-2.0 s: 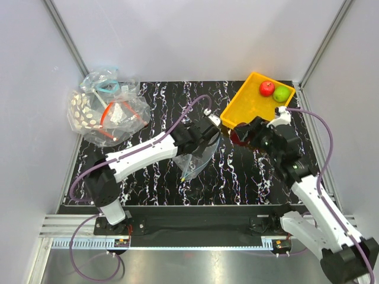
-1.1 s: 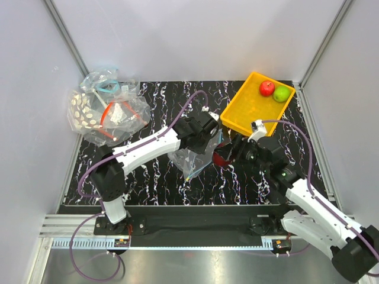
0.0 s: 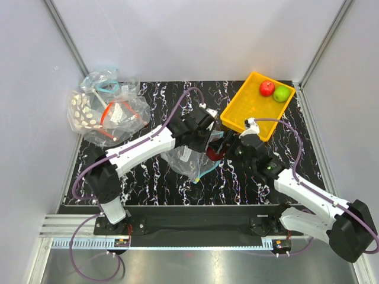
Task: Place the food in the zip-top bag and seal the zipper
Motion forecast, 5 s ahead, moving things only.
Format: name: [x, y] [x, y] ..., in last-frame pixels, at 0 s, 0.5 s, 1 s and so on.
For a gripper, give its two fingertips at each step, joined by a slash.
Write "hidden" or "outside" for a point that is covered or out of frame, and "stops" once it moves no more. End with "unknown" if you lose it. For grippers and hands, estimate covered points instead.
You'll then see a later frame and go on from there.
clear zip-top bag with blue zipper: [192, 156] [200, 156] [204, 152] [199, 141] [196, 137] [185, 137] [177, 132] [186, 140] stops
dark red apple: [216, 151] [211, 158] [205, 160] [199, 149] [196, 143] [184, 145] [175, 139] [185, 147] [185, 149] stops
robot's left gripper: [203, 149]/[203, 149] [206, 148]/[206, 148] [206, 148]/[206, 148] [190, 126]/[190, 126] [178, 125]/[178, 125] [167, 127]/[167, 127] [168, 121]/[168, 121] [179, 131]/[179, 131] [182, 134]/[182, 134] stops
robot's right gripper: [211, 144]/[223, 148] [210, 146]/[225, 151] [217, 143]/[226, 146] [215, 132]/[215, 132] [213, 127]/[213, 127] [204, 132]/[205, 132] [215, 117]/[232, 119] [253, 93]/[268, 101] [257, 84]/[272, 93] [261, 89]/[274, 97] [264, 89]/[274, 95]

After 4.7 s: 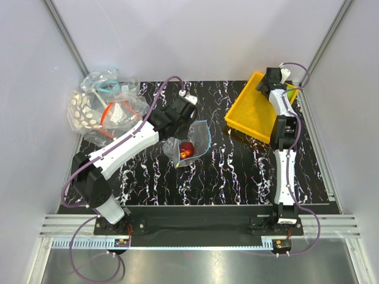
bright red apple: hidden hidden hidden [270, 89] [269, 89] [266, 93] [250, 114] [226, 140] [210, 145] [198, 148] [192, 152]
robot's right gripper: [262, 90]/[273, 97] [265, 88]/[275, 93] [262, 81]/[277, 88] [264, 75]/[278, 83] [264, 86]/[276, 93] [262, 91]/[275, 98] [237, 108]/[253, 111] [215, 145]/[228, 142] [198, 149]/[211, 147] [193, 136]/[210, 137] [240, 109]/[256, 114]

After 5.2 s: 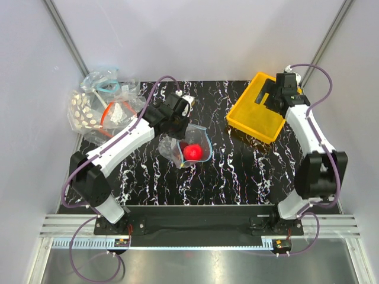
green apple: hidden hidden [286, 95] [284, 97] [276, 89] [236, 122] [209, 141] [198, 142] [200, 150] stops
robot's right gripper: [259, 101]/[277, 109] [277, 91]/[292, 100] [279, 88]/[293, 96] [280, 91]/[292, 97] [270, 84]/[284, 91] [224, 123]/[238, 123] [200, 146]/[213, 143] [189, 138]/[206, 137] [197, 136]/[213, 135] [212, 153]/[222, 153] [209, 153]/[210, 153]

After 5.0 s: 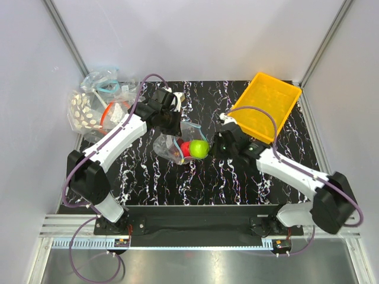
clear zip-top bag with blue zipper: [181, 143] [181, 143] [181, 143] [180, 142] [179, 141] [179, 141] [188, 136] [189, 135] [191, 139] [194, 155] [200, 149]
dark red apple: [179, 147] [179, 147] [179, 147] [179, 144] [179, 143] [179, 143] [189, 138] [189, 133] [194, 142] [197, 155] [205, 148]
bright red apple: [189, 149] [189, 150] [189, 150] [186, 147] [183, 145] [182, 146] [193, 146] [190, 144] [191, 152] [197, 165] [202, 161]
green apple: [199, 149] [186, 146] [185, 146] [182, 148] [180, 150] [180, 151] [186, 148] [187, 148] [187, 156] [190, 171] [198, 165]
robot's left gripper: [181, 135]/[181, 135] [181, 135]/[181, 135] [182, 135]/[182, 135] [181, 135]/[181, 135] [181, 135]/[181, 135] [181, 135]/[181, 135] [185, 128]/[185, 128] [181, 138]/[181, 138] [185, 129]/[185, 129] [183, 146]/[183, 146] [172, 134]/[191, 141]
robot's right gripper: [209, 153]/[210, 153] [192, 138]/[193, 138] [202, 148]/[203, 148] [184, 148]/[184, 147] [199, 144]/[206, 143] [203, 153]/[209, 153] [200, 130]/[200, 130] [201, 136]/[201, 136] [204, 140]/[204, 140] [202, 152]/[202, 152] [209, 144]/[209, 144]

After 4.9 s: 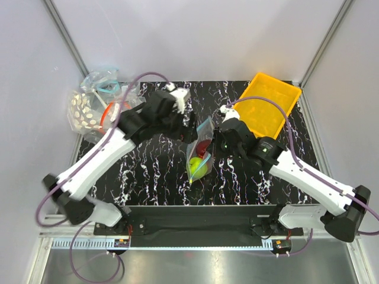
clear zip-top bag with blue zipper: [200, 151] [202, 143] [204, 138] [207, 140] [209, 149] [213, 159] [214, 160] [214, 160] [214, 160] [214, 160] [208, 159]
dark red apple: [204, 148] [212, 150] [217, 150] [218, 152] [215, 159] [212, 164] [211, 165] [211, 165] [211, 165] [211, 165] [207, 166]
bright red apple: [201, 162] [207, 159] [210, 157] [206, 158] [198, 161] [196, 163] [195, 164] [195, 164] [195, 164] [195, 164] [192, 166]
green apple: [198, 167] [200, 159] [201, 153] [200, 150] [207, 152] [224, 158] [227, 159] [227, 159] [227, 159] [227, 159] [222, 157]
robot's left gripper: [177, 131]/[197, 137] [172, 157]/[187, 167] [180, 154]/[193, 166] [187, 151]/[189, 153] [184, 142]/[184, 142] [191, 150]/[191, 150] [191, 151]/[191, 151] [190, 152]/[190, 152] [190, 151]/[191, 153] [191, 150]/[192, 153] [189, 149]/[189, 149]
robot's right gripper: [208, 149]/[208, 149] [211, 136]/[211, 136] [212, 128]/[212, 128] [213, 129]/[213, 129] [216, 138]/[229, 138] [199, 152]/[204, 138] [193, 156]/[194, 147] [189, 153]/[189, 147] [188, 150]/[188, 150] stops

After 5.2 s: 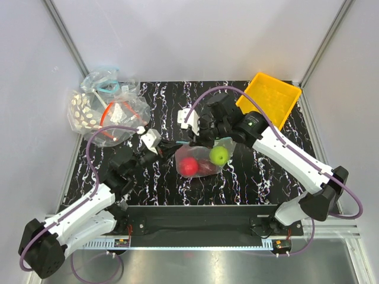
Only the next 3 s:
clear zip-top bag with blue zipper: [204, 158] [194, 152] [194, 150] [209, 139] [227, 122] [233, 120] [233, 120]
dark red apple: [205, 167] [192, 163] [192, 163] [203, 153] [218, 139] [221, 134] [221, 134]
bright red apple: [189, 166] [177, 157] [178, 155] [191, 144] [206, 128] [211, 124] [211, 124]
green apple: [219, 156] [207, 159] [207, 159] [218, 152] [234, 137] [238, 133] [238, 133]
robot's left gripper: [182, 143]/[182, 143] [165, 133]/[165, 133] [163, 131]/[163, 131] [183, 115]/[183, 115] [187, 95]/[203, 99] [149, 102]/[170, 103] [136, 144]/[156, 148]
robot's right gripper: [190, 143]/[190, 143] [207, 138]/[207, 138] [222, 145]/[222, 145] [243, 134]/[243, 134] [258, 115]/[281, 114] [265, 109]/[286, 115] [264, 134]/[283, 142]

